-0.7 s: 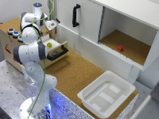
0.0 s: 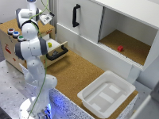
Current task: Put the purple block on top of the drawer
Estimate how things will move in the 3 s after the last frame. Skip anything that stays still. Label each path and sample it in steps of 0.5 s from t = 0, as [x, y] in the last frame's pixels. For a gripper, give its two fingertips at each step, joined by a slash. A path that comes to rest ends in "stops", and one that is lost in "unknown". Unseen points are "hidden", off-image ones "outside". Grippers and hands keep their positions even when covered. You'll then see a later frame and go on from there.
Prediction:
gripper: [37, 26]/[34, 28] [37, 27]/[35, 29] [38, 29]/[35, 30] [40, 25]/[34, 29] [44, 25]/[36, 29] [54, 33]/[46, 35] [63, 44]/[53, 44]

